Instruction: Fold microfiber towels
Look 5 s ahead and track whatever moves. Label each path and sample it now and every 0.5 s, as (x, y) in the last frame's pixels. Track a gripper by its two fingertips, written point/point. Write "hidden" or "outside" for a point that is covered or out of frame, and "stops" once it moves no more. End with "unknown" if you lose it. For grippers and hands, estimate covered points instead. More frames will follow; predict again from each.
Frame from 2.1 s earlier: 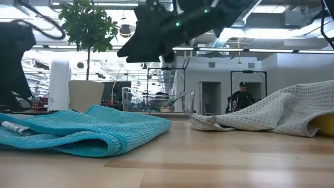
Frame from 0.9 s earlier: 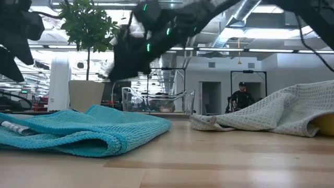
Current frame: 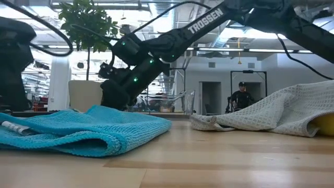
turquoise microfiber towel: (78, 131) (78, 130) (78, 130) (78, 130) (79, 129) (83, 122) (93, 109) (92, 113) (93, 118) (95, 122) (94, 123)
robot's left gripper: (0, 128)/(24, 111) (29, 129)/(51, 118) (42, 120)/(62, 115) (49, 127)/(67, 123) (65, 122)/(66, 122) (85, 92)/(86, 92) (111, 50)/(111, 50) (110, 83)/(110, 82) (78, 95)/(93, 84) (36, 66)/(62, 38) (44, 102)/(67, 90)
robot's right gripper: (95, 124)/(100, 122) (103, 127)/(109, 128) (107, 130)/(115, 132) (103, 131)/(113, 132) (107, 132)/(108, 132) (118, 102)/(118, 102) (134, 80)/(134, 80) (139, 107)/(139, 106) (138, 116)/(138, 115) (139, 116)/(139, 115) (132, 94)/(133, 92)

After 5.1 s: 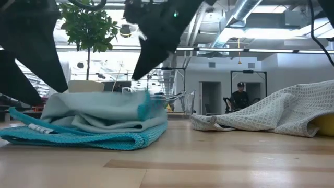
robot's left gripper: (44, 102)/(66, 91) (35, 90)/(55, 74) (38, 134)/(59, 125) (38, 88)/(59, 77) (28, 127)/(50, 123) (39, 120)/(60, 117) (58, 120)/(76, 119) (58, 99)/(59, 99) (46, 92)/(47, 92) (52, 92)/(55, 99) (72, 42)/(85, 35)
robot's right gripper: (134, 80)/(136, 79) (110, 44)/(115, 51) (117, 81)/(122, 84) (116, 113)/(121, 113) (118, 118)/(123, 118) (119, 119)/(123, 118) (120, 120)/(124, 120) (120, 121)/(125, 120) (121, 122)/(125, 121) (129, 129)/(133, 128) (132, 131)/(135, 129)

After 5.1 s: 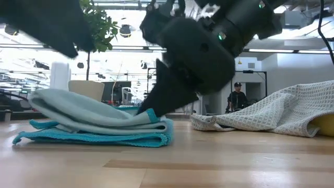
turquoise microfiber towel: (94, 122) (95, 126) (104, 127) (110, 126) (116, 125) (113, 124) (113, 124) (105, 121) (90, 115) (95, 118) (92, 119)
robot's left gripper: (78, 58)/(92, 54) (71, 114)/(87, 114) (80, 128)/(95, 128) (95, 79)/(109, 73) (93, 118)/(105, 118) (105, 107)/(116, 107) (102, 66)/(110, 58) (98, 31)/(105, 18) (94, 34)/(100, 23) (84, 67)/(90, 58) (80, 127)/(80, 127)
robot's right gripper: (134, 124)/(138, 122) (116, 108)/(122, 109) (129, 130)/(135, 129) (141, 87)/(146, 86) (158, 126)/(162, 122) (157, 90)/(161, 88) (176, 137)/(179, 132) (153, 127)/(157, 125) (110, 105)/(116, 105) (168, 72)/(170, 71) (197, 47)/(199, 46)

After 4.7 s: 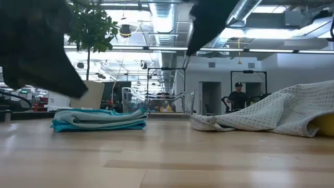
turquoise microfiber towel: (98, 120) (89, 119) (81, 118) stops
white waffle-weave towel: (284, 111) (284, 111) (284, 111) (284, 111) (284, 111) (284, 111) (284, 111) (284, 111) (237, 115) (204, 119) (190, 120)
robot's left gripper: (85, 98)/(88, 95) (67, 125)/(67, 125) (42, 109)/(42, 109) (95, 52)/(98, 49) (180, 90)/(189, 81) (189, 123)/(202, 122) (189, 129)/(205, 125) (192, 128)/(195, 128) (103, 118)/(103, 118) (43, 128)/(43, 128) (41, 125)/(40, 125)
robot's right gripper: (188, 56)/(189, 55) (200, 47)/(201, 45) (217, 51)/(218, 49) (299, 47)/(296, 46) outside outside outside outside (275, 30)/(273, 30) (198, 76)/(198, 75) (187, 123)/(187, 120)

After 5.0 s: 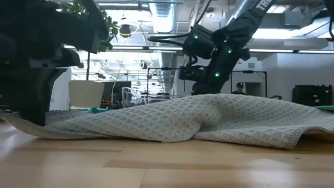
white waffle-weave towel: (190, 120) (189, 108) (177, 75) (193, 53) (174, 46) (140, 71) (108, 94) (107, 94) (107, 93) (116, 79) (159, 58)
robot's left gripper: (41, 125)/(41, 125) (41, 98)/(41, 98) (80, 4)/(80, 4) outside outside (110, 12)/(110, 12) (95, 35)/(95, 35) (92, 36)/(92, 36) (91, 36)/(91, 36) (77, 32)/(77, 32) outside
robot's right gripper: (187, 125)/(188, 121) (193, 95)/(193, 95) outside outside outside outside (187, 57)/(190, 54) (141, 128)/(140, 118) (154, 140)/(154, 137) (198, 65)/(198, 65) outside

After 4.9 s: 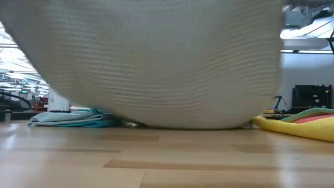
white waffle-weave towel: (157, 58) (166, 58) (175, 58) (179, 58) (175, 55) (170, 64) (167, 72) (164, 102) (159, 109) (158, 114) (160, 122)
robot's left gripper: outside outside (112, 18)/(112, 18) outside outside outside outside (85, 43)/(85, 43) (87, 63)/(87, 63) (94, 72)/(94, 73) (103, 62)/(100, 70)
robot's right gripper: outside outside outside outside outside outside outside (288, 66)/(288, 66) (279, 91)/(279, 91) (275, 96)/(274, 94) (273, 94)/(272, 89)

